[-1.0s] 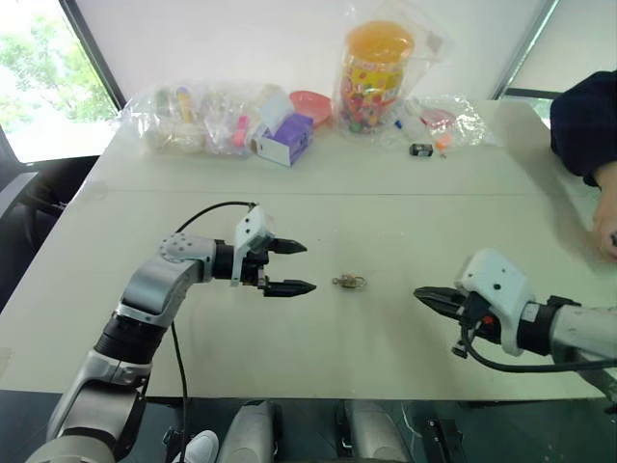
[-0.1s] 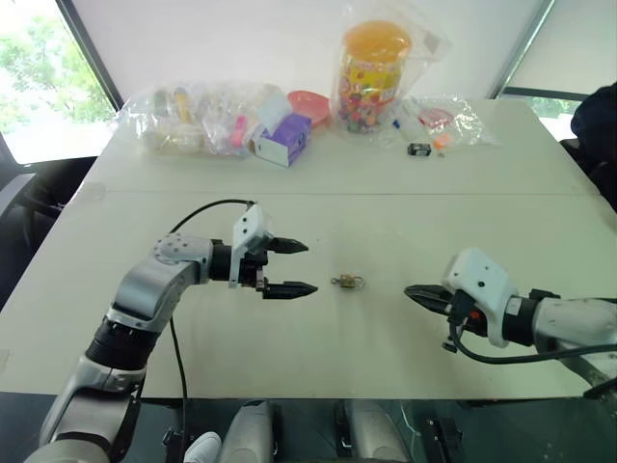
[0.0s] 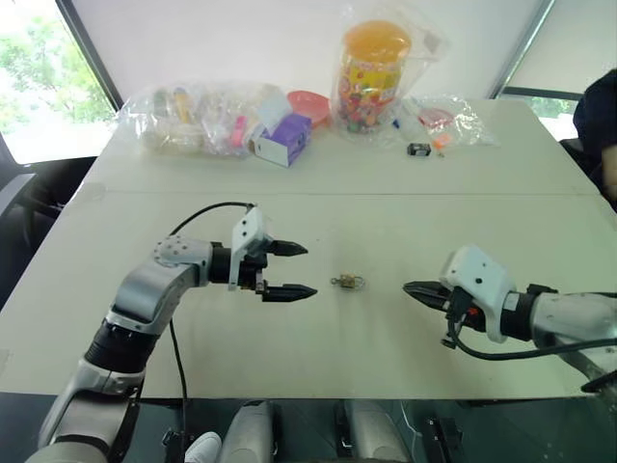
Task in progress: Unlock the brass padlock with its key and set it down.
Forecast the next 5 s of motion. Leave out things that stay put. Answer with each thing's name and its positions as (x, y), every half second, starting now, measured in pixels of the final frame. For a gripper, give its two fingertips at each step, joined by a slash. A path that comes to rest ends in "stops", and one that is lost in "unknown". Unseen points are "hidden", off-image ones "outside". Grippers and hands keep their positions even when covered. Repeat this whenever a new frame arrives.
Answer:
brass padlock: (351, 282) (351, 282) (350, 283) (348, 286) (372, 253) (361, 254) (361, 257) (360, 256) (363, 253) (363, 258) (364, 258)
small padlock key: (335, 281) (335, 281) (334, 281) (332, 283) (356, 251) (341, 253) (343, 256) (341, 254) (346, 250) (344, 258) (345, 257)
left gripper: (308, 252)/(317, 291) (309, 253)/(319, 293) (306, 260)/(315, 301) (301, 263)/(310, 305) (319, 249)/(330, 285) (336, 241)/(345, 268) (345, 253)/(348, 257) (347, 250)/(346, 255) (350, 245)/(351, 251) (341, 247)/(354, 271) (351, 242)/(365, 264)
right gripper: (404, 285)/(402, 288) (376, 267)/(368, 296) (357, 266)/(349, 298) (342, 277)/(340, 295) (366, 244)/(362, 257) (354, 242)/(352, 261) (353, 247)/(353, 266) (353, 245)/(350, 263) (356, 242)/(353, 259) (355, 247)/(357, 266) (355, 247)/(358, 266)

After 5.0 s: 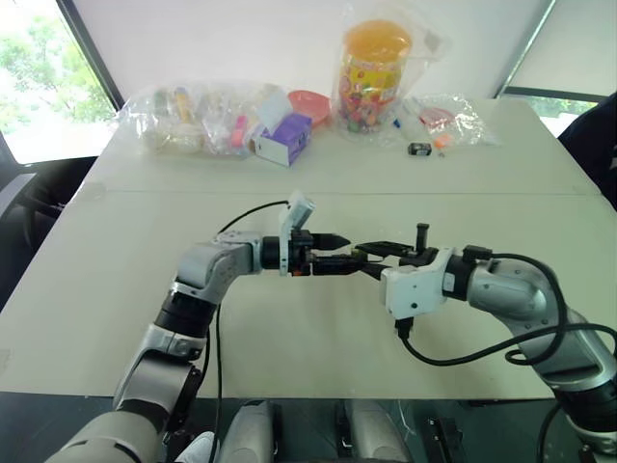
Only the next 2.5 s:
brass padlock: (364, 258) (364, 257) (352, 260) (351, 260) (354, 259) (356, 257)
left gripper: (351, 242)/(365, 264) (359, 251)/(364, 259) (347, 256)/(352, 263) (347, 255)/(352, 263) (350, 252)/(354, 260) (352, 249)/(357, 257)
right gripper: (355, 247)/(358, 266) (357, 248)/(358, 266) (378, 229)/(365, 270) (379, 242)/(370, 265) (378, 255)/(372, 270) (377, 268)/(375, 274)

